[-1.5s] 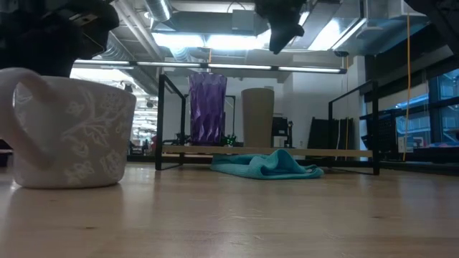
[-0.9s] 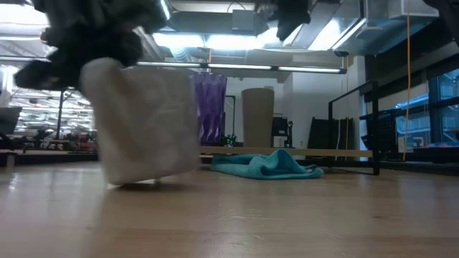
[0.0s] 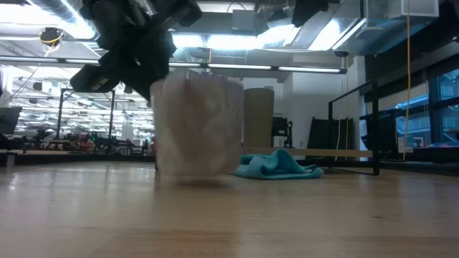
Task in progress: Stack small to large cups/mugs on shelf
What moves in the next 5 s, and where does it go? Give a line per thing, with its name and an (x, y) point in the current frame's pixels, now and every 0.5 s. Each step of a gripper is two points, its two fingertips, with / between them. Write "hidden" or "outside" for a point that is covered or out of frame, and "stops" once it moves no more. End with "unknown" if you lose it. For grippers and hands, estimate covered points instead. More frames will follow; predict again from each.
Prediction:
pink floral mug: (197, 125) (202, 128) (207, 132) (211, 135) stops
robot's left gripper: (166, 108)/(171, 104) (161, 110)/(166, 106) (166, 107)/(171, 103) (178, 117)/(184, 112) (183, 102)/(189, 98) (171, 107)/(178, 101) (179, 54)/(185, 48) (127, 48)/(131, 44) (73, 35)/(74, 30) (48, 40)/(49, 36) (46, 45)/(46, 42)
robot's right gripper: (295, 21)/(298, 24) (294, 21)/(297, 24) (296, 22)/(299, 25) (295, 21)/(299, 25) (292, 14)/(294, 19) (292, 14)/(294, 19) (291, 12)/(293, 17) outside outside (229, 13)/(247, 29) (235, 47)/(252, 57)

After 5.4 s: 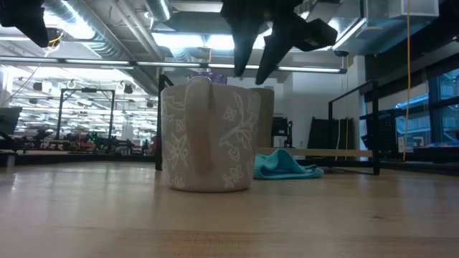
pink floral mug: (210, 135) (210, 135) (210, 135) (210, 135) (215, 135) (224, 133) (244, 119) (280, 85) (310, 62) (315, 80) (319, 97)
robot's left gripper: (45, 46)/(45, 43) (45, 46)/(45, 43) (45, 45)/(46, 42) (49, 44)/(49, 40) (53, 43)/(53, 40) (53, 43)/(53, 40) (53, 44)/(53, 40) (52, 48)/(52, 45) (45, 64)/(45, 61) (54, 59)/(55, 56) (58, 55)/(59, 52)
robot's right gripper: (237, 73)/(255, 81) (238, 103)/(257, 109) (241, 106)/(259, 111) (241, 112)/(257, 116) (247, 114)/(249, 115) (247, 113)/(249, 113) (280, 84)/(281, 84) (289, 44)/(290, 44) (348, 40)/(348, 40) (361, 60)/(362, 60) (337, 80)/(337, 80)

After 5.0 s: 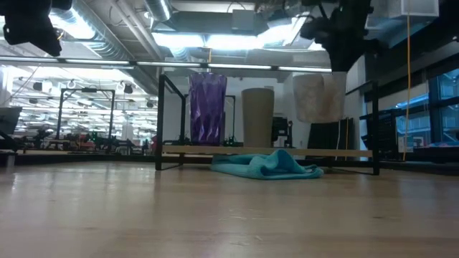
pink floral mug: (319, 97) (313, 110) (314, 124) (313, 126) stops
robot's left gripper: (58, 55)/(59, 52) (58, 55)/(59, 51) (59, 55)/(59, 51) (62, 55)/(63, 51) (62, 55)/(63, 51) (62, 55)/(63, 51) (62, 55)/(63, 51) (68, 54)/(70, 50) outside outside outside
robot's right gripper: (337, 80)/(337, 80) (329, 95)/(329, 95) (328, 109)/(328, 109) (326, 111)/(328, 112) (323, 112)/(325, 112) (322, 112)/(326, 113) (308, 87)/(314, 88) (273, 2)/(277, 8) outside outside outside

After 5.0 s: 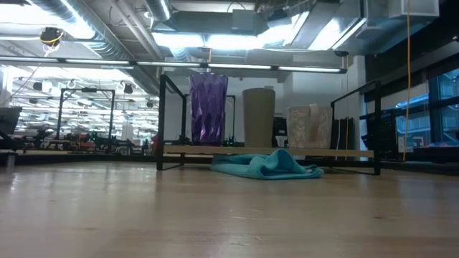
robot's right gripper: outside outside outside outside outside outside/(350, 5) outside outside outside outside outside

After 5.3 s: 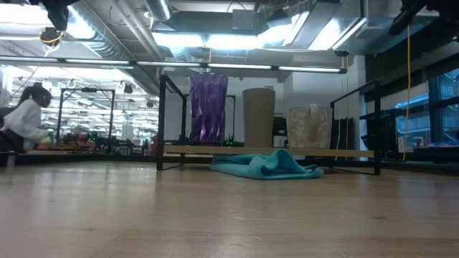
robot's left gripper: outside outside (100, 7)/(97, 1) outside outside outside (115, 46)/(113, 41) (123, 73)/(122, 69) (123, 84)/(121, 81) stops
robot's right gripper: outside outside outside outside outside outside outside (385, 26)/(374, 35) (383, 48)/(373, 56) stops

